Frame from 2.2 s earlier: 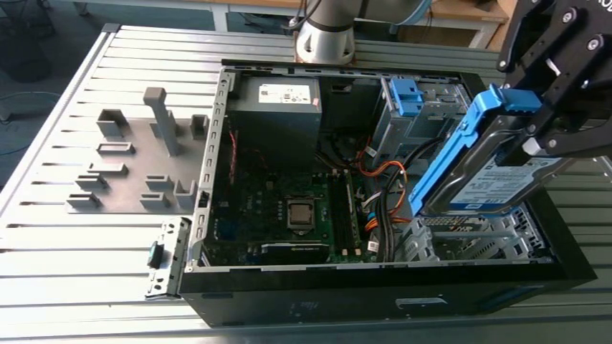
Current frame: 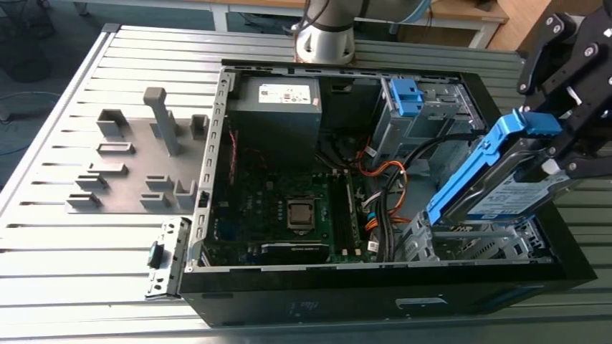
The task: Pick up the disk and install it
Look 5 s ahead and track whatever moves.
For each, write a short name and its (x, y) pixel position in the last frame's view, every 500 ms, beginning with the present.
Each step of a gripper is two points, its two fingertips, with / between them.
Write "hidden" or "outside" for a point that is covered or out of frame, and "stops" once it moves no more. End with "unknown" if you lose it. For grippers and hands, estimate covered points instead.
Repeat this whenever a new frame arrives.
hard disk in blue caddy: (516, 173) (516, 175) (516, 177) (516, 179) (515, 181) (515, 181) (514, 182) (511, 184) (507, 185) (504, 186) (502, 187)
gripper: (511, 148)/(524, 174) (510, 154)/(522, 180) (512, 157)/(524, 182) (511, 156)/(523, 181) (511, 156)/(523, 181) (511, 156)/(524, 181) (510, 157)/(523, 182) (507, 161)/(519, 185) (504, 163)/(515, 187) stops

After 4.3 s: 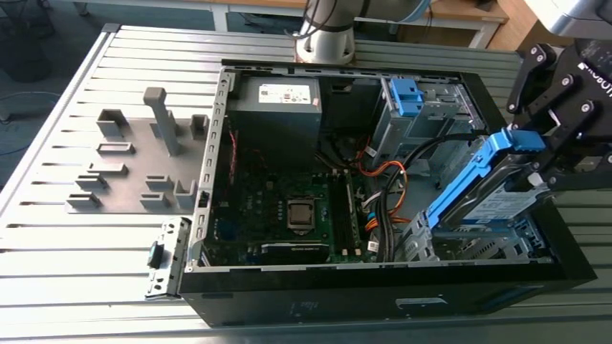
hard disk in blue caddy: (505, 185) (503, 186) (500, 187) (496, 191) (492, 195) (488, 199) (487, 200) (481, 206) (460, 225) (451, 232) (451, 232)
gripper: (502, 161)/(514, 185) (500, 160)/(511, 184) (500, 165)/(511, 189) (498, 170)/(509, 193) (494, 174)/(505, 197) (488, 181)/(498, 204) (487, 182)/(497, 205) (487, 182)/(497, 205) (486, 179)/(499, 208) (487, 182)/(497, 205) (491, 192)/(492, 195)

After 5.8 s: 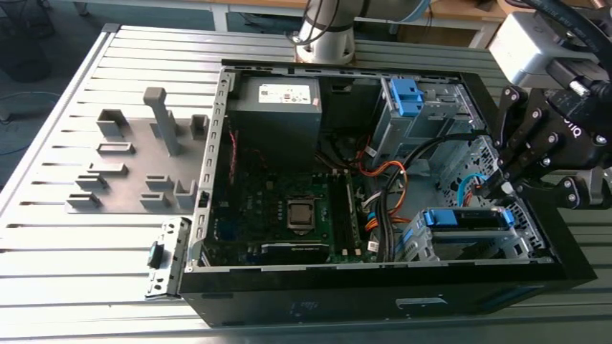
gripper: (491, 193)/(492, 194) (491, 194)/(492, 194) (496, 196)/(496, 197) (499, 200)/(500, 201) (507, 203)/(507, 204) (514, 206)/(514, 206) (515, 208)/(515, 208) stops

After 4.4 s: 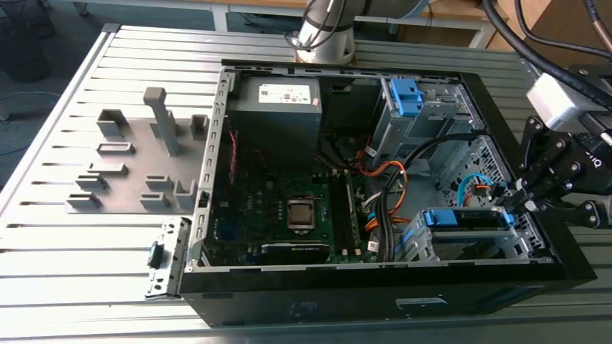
gripper: (515, 209)/(516, 210) (514, 207)/(517, 212) (511, 200)/(520, 220) (510, 195)/(523, 224) (505, 193)/(518, 221) (503, 189)/(515, 216) (504, 189)/(516, 216) (503, 190)/(516, 217) (503, 191)/(515, 216) (506, 198)/(511, 210) (507, 201)/(509, 206)

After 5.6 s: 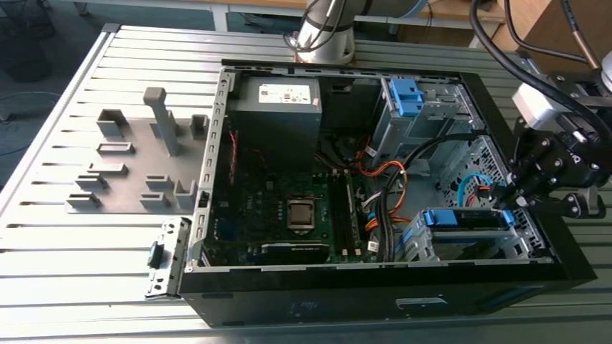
gripper: (506, 201)/(508, 206) (495, 201)/(497, 206) (493, 202)/(495, 206) (495, 206)/(497, 211) (492, 207)/(494, 211) (489, 206)/(491, 211) stops

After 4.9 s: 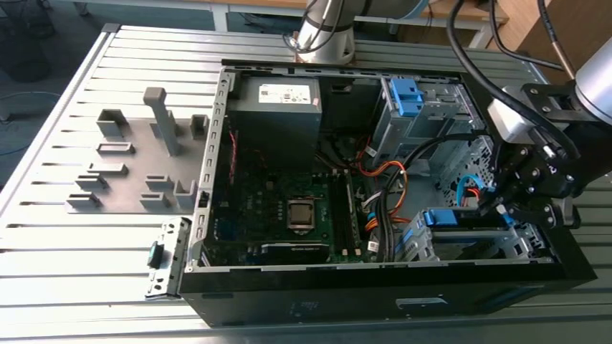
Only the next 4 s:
gripper: (488, 209)/(490, 214) (487, 209)/(489, 214) (487, 210)/(489, 215) (487, 210)/(489, 215) (486, 208)/(490, 218) (488, 206)/(492, 215) (495, 198)/(500, 208) (498, 201)/(498, 201) (501, 200)/(501, 201)

